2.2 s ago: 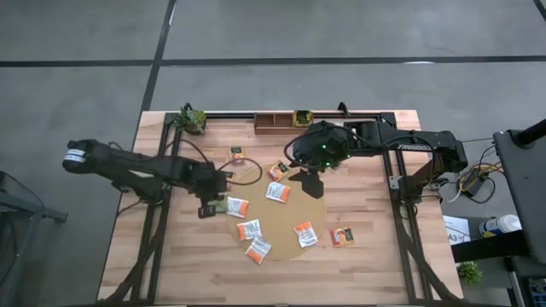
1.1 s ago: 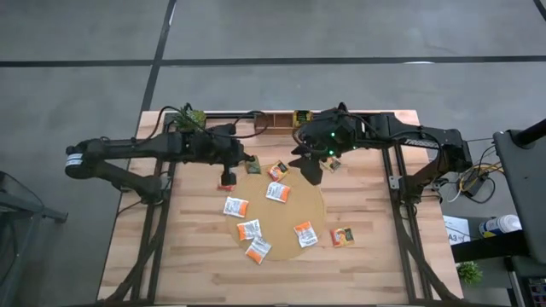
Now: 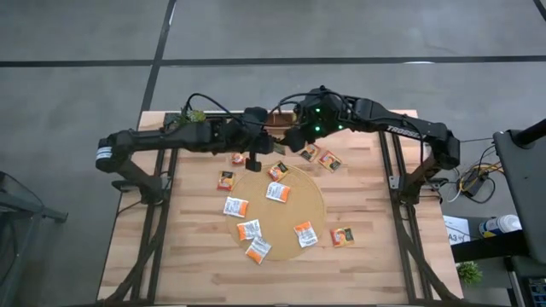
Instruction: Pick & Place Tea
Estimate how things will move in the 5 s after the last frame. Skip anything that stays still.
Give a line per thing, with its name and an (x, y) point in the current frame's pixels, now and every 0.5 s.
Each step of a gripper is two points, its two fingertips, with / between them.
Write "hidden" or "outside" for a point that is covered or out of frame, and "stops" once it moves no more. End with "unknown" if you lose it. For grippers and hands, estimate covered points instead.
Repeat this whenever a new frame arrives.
green tea packet: (278, 148) (280, 145) (282, 144) (283, 145) (284, 146) (292, 136) (299, 127) (303, 120) stops
robot's left gripper: (274, 136)/(274, 136) (275, 133)/(275, 133) (277, 133)/(277, 133) (278, 133)/(278, 133) (279, 130)/(279, 136) (276, 111)/(279, 127) (273, 111)/(277, 127) (272, 112)/(276, 127) (270, 108)/(274, 124) stops
robot's right gripper: (281, 143)/(288, 139) (282, 139)/(289, 136) (281, 138)/(287, 134) (283, 137)/(284, 137) (285, 135)/(285, 135) (297, 129)/(297, 129) (306, 117)/(306, 117) (306, 121)/(306, 121) (304, 120)/(304, 120) stops

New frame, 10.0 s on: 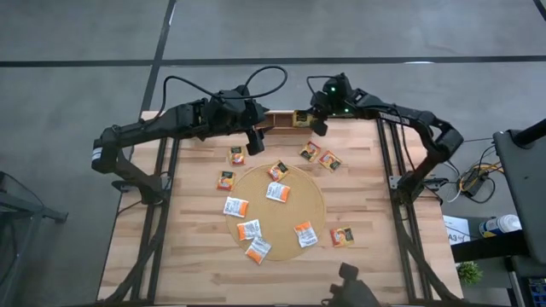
robot's left gripper: (267, 109)/(272, 124) (266, 110)/(271, 125) (266, 115)/(271, 129) (273, 132)/(277, 145) (276, 141)/(278, 153) (275, 144)/(277, 154) (276, 148)/(276, 157) (280, 152)/(279, 162) (280, 155)/(279, 165) (278, 158)/(278, 167) (279, 161)/(278, 170)
robot's right gripper: (307, 112)/(307, 112) (322, 118)/(322, 118) (330, 133)/(330, 133) (328, 142)/(328, 142) (330, 146)/(330, 146) stops

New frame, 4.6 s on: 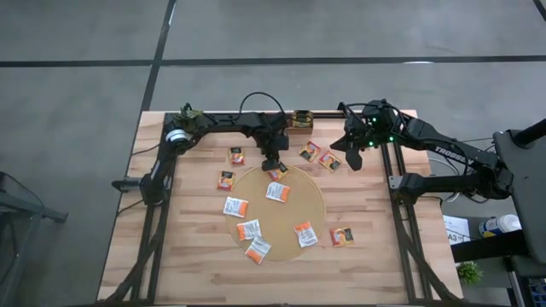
red and yellow tea packet: (277, 171) (277, 172) (277, 173) (276, 175) (281, 167) (285, 153) (286, 140) (284, 125) (284, 115) (285, 112) (285, 109)
robot's left gripper: (278, 158)/(278, 168) (279, 161)/(278, 171) (278, 163)/(277, 168) (277, 165)/(277, 165) (282, 158)/(282, 158) (286, 139)/(286, 139) (284, 132)/(284, 132) (280, 114)/(280, 114) (278, 102)/(278, 102) stops

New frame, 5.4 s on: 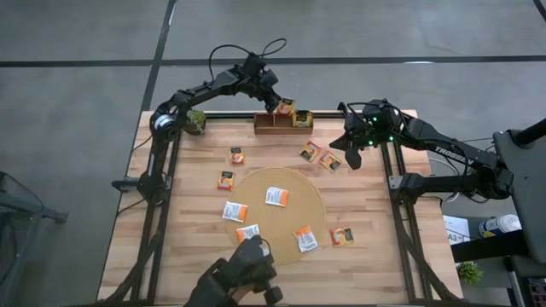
robot's left gripper: (279, 98)/(279, 98) (273, 93)/(273, 93) (271, 97)/(271, 97) (274, 100)/(274, 100) (275, 105)/(275, 105) (276, 108)/(276, 108) (276, 108)/(276, 108) (276, 108)/(276, 108) (275, 105)/(278, 108) (273, 110)/(275, 115) (257, 119)/(260, 123)

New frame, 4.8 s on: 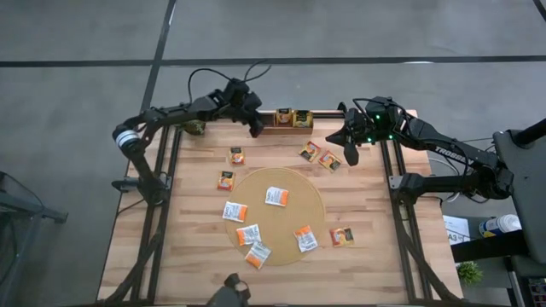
red and yellow tea packet: (236, 155) (236, 155) (236, 155) (236, 155) (236, 155) (236, 155) (236, 155) (236, 155) (242, 153) (255, 135) (266, 119)
robot's left gripper: (264, 117)/(267, 122) (252, 123)/(255, 127) (237, 131)/(240, 135) (226, 134)/(230, 137) (224, 137)/(229, 139) (221, 137)/(230, 142) (223, 145)/(231, 149) (227, 148)/(233, 151) (235, 150)/(235, 150) (249, 128)/(249, 128) (265, 107)/(265, 107)

